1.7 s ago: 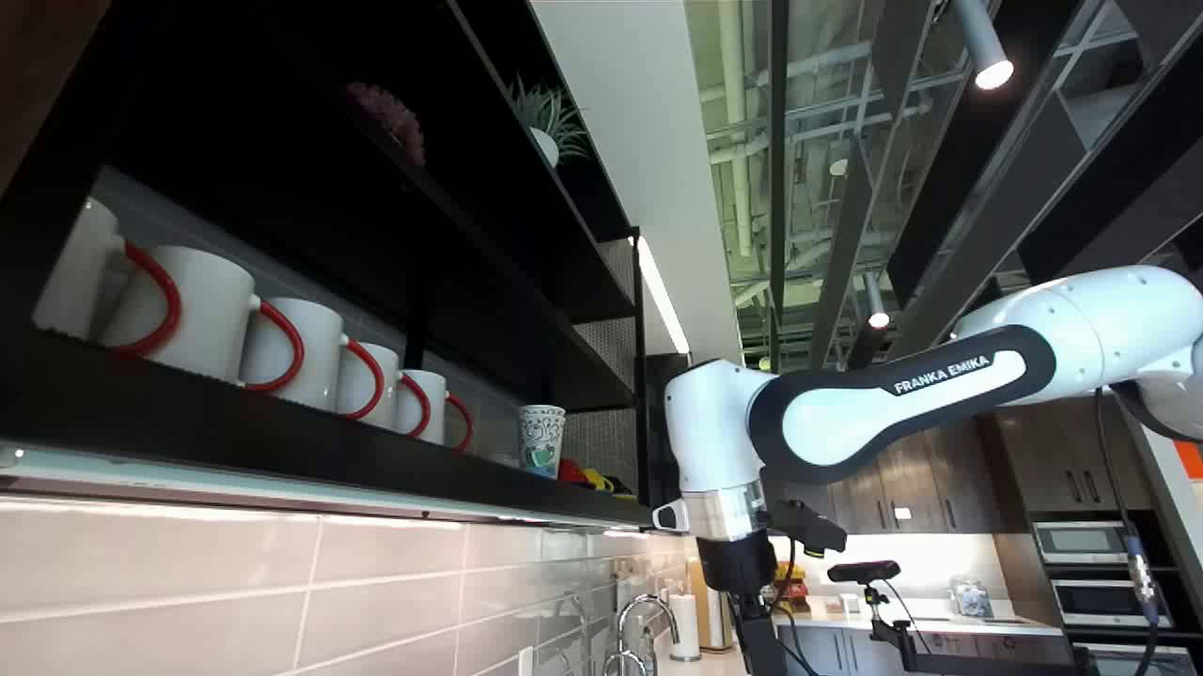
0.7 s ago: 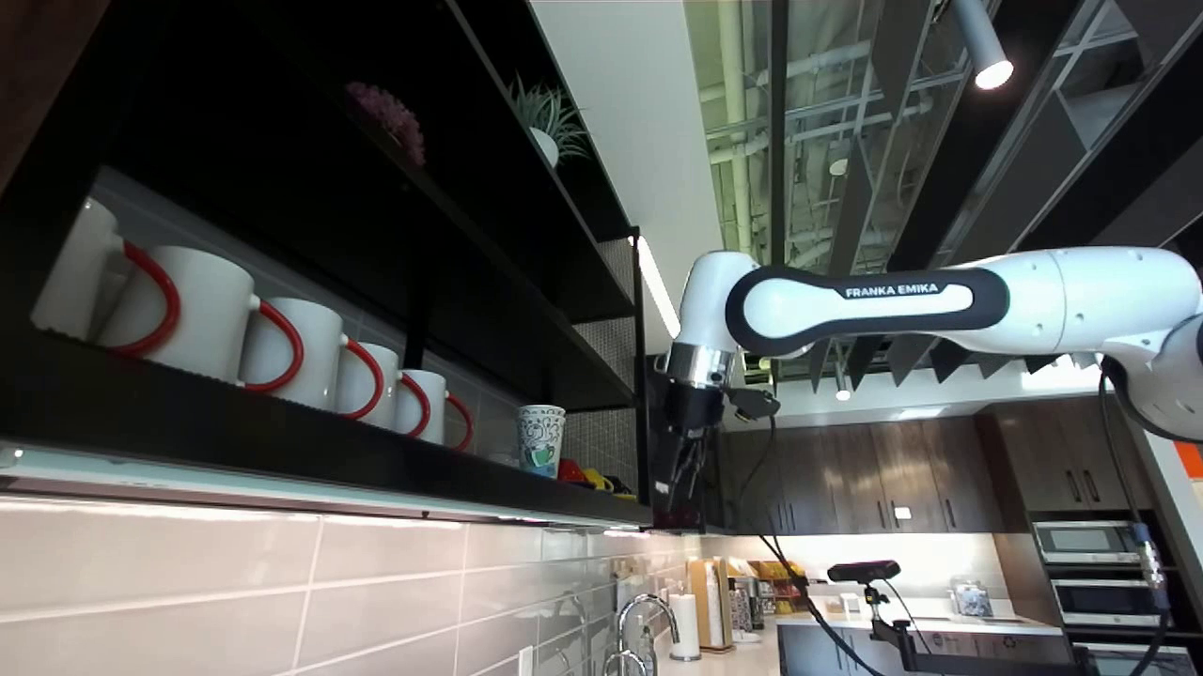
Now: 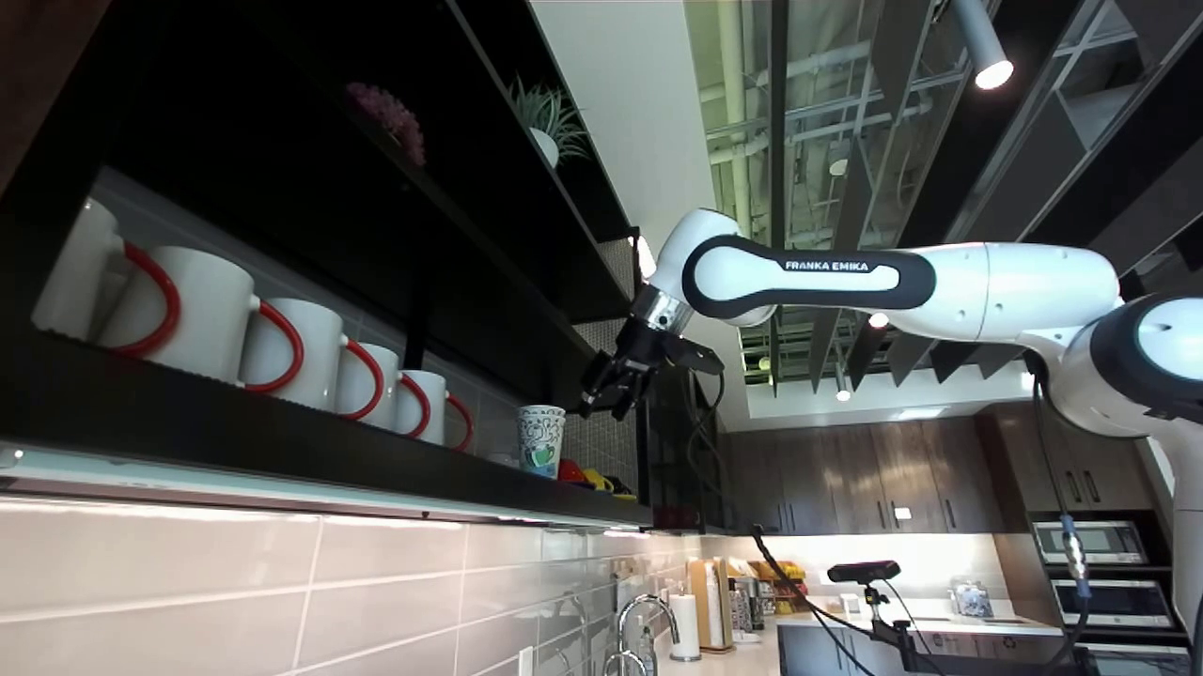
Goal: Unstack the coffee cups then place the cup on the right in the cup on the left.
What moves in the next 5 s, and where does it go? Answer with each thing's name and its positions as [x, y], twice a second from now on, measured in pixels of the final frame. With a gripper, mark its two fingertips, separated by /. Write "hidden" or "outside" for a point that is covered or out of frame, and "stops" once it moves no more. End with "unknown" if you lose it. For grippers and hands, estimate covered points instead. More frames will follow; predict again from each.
patterned paper coffee cup: [541, 439] [541, 439] [541, 439] [541, 439] [541, 439] [541, 439] [539, 439] [537, 438] [534, 438] [534, 422] [531, 398]
gripper: [616, 418]/[584, 416] [616, 417]/[583, 415] [620, 419]/[584, 414] [615, 412]/[576, 400] [596, 412]/[557, 392] [590, 411]/[550, 390] [583, 414]/[546, 395] [564, 416]/[546, 407] [555, 410]/[554, 409] [558, 397]/[557, 396] [557, 375]/[556, 374]

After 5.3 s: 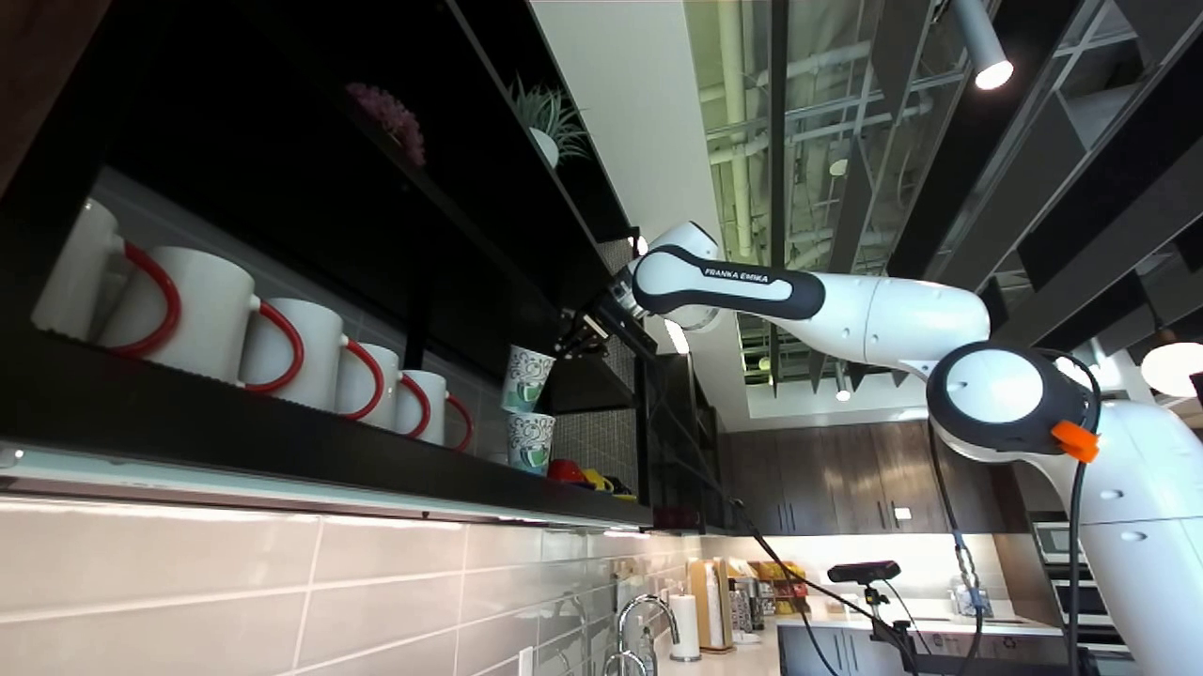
patterned paper coffee cup: [526, 381] [519, 386] [511, 391] [506, 402] [506, 425] [505, 434] stops
gripper: [552, 360]/[551, 359] [545, 348]/[544, 347] [538, 364]/[537, 363] [533, 384]/[531, 383] [530, 408]/[528, 407] [534, 416]/[526, 410] [551, 402]/[522, 382] [579, 404]/[539, 380] [584, 421]/[543, 400] [574, 438]/[540, 422] [561, 435]/[549, 430]

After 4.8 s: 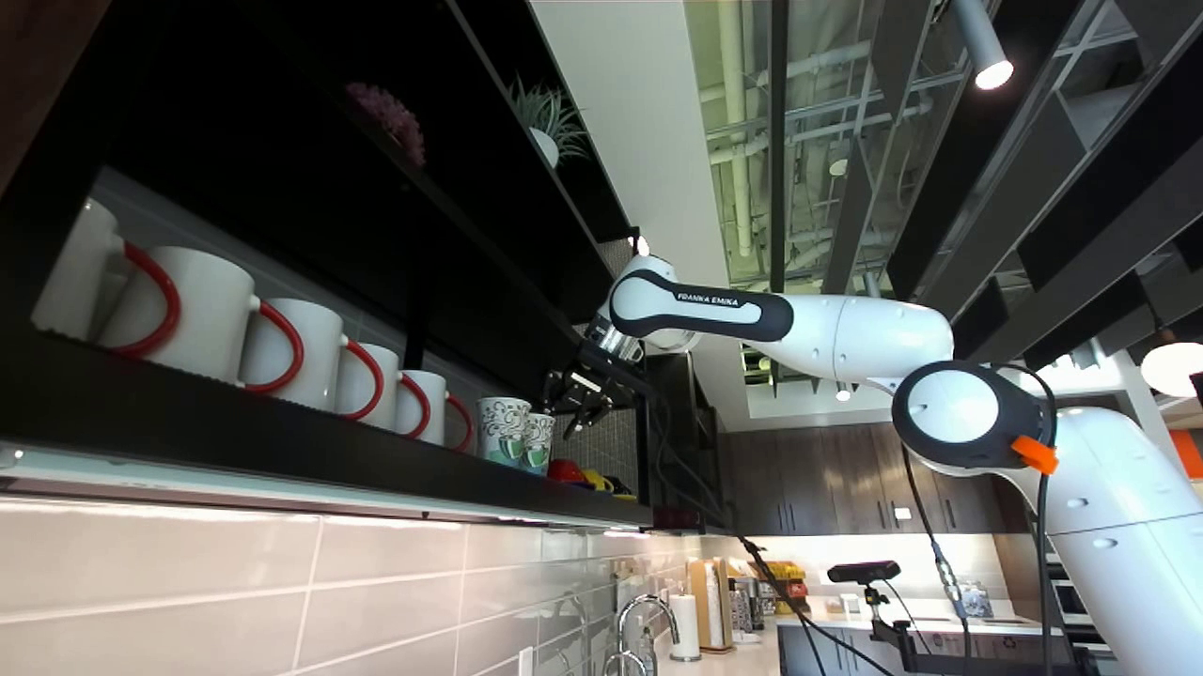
patterned paper coffee cup: [530, 445] [535, 440] [533, 413] [530, 385] [526, 371] [522, 369] [517, 366] [513, 385] [509, 406] [506, 426] [504, 426]
gripper: [566, 437]/[544, 428] [558, 427]/[556, 426] [569, 396]/[567, 395] [559, 372]/[557, 371] [548, 362]/[546, 361] [540, 356]/[539, 354] [542, 361]/[541, 360] [550, 369]/[548, 368] [552, 383]/[541, 376] [561, 385]/[530, 364] [578, 382]/[538, 355]

